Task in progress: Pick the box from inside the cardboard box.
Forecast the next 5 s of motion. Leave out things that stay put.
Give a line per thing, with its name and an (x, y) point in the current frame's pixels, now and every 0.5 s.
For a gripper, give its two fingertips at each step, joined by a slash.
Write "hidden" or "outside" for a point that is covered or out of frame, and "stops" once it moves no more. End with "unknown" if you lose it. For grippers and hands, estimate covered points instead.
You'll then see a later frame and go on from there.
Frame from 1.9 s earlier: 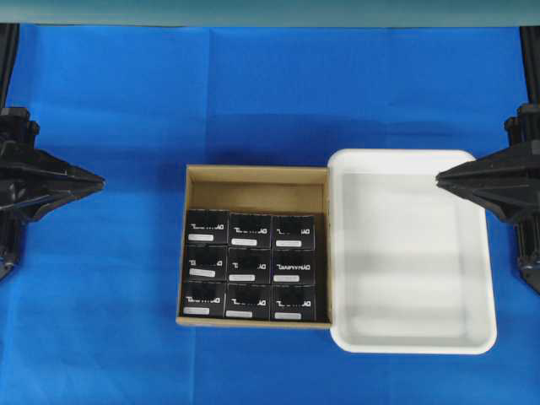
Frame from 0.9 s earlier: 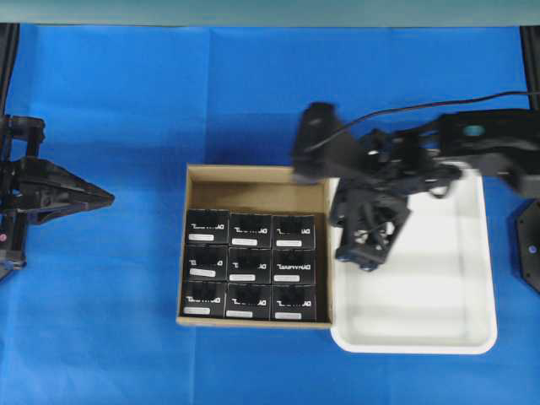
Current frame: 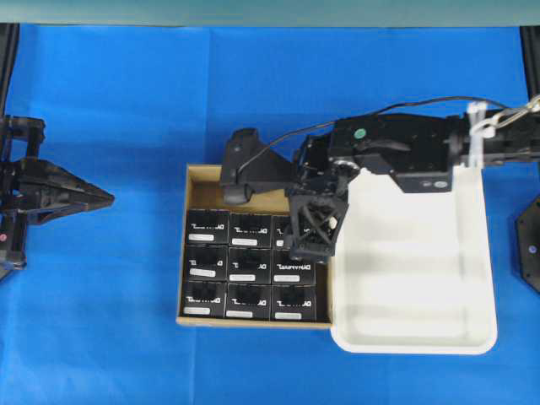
small black box with white label: (294, 232) (294, 232) (294, 225) (294, 230) (304, 199) (351, 173) (374, 182) (370, 185) (365, 188) stops
robot's right gripper: (296, 247)/(299, 194) (289, 251)/(289, 199) (288, 241)/(288, 190) (288, 247)/(286, 198) (287, 232)/(286, 199) (344, 182)/(345, 145) (369, 203)/(367, 169) (363, 201)/(361, 168) (355, 203)/(353, 172) (352, 212)/(351, 162) (330, 176)/(333, 117)

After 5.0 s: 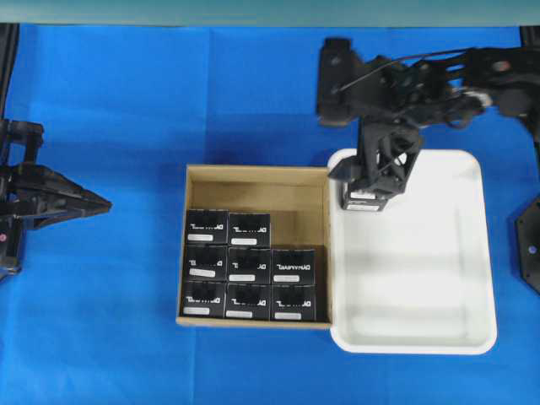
robot's left gripper: (110, 203)/(110, 205) (98, 180)/(94, 213) (94, 152)/(84, 226) (83, 171)/(79, 201) (72, 183)/(70, 191) (74, 166)/(69, 196) (76, 142)/(66, 217) stops
robot's right gripper: (331, 178)/(333, 119) (335, 171)/(342, 98) (361, 213)/(359, 136) (362, 217)/(359, 140) (380, 223)/(375, 144) stops

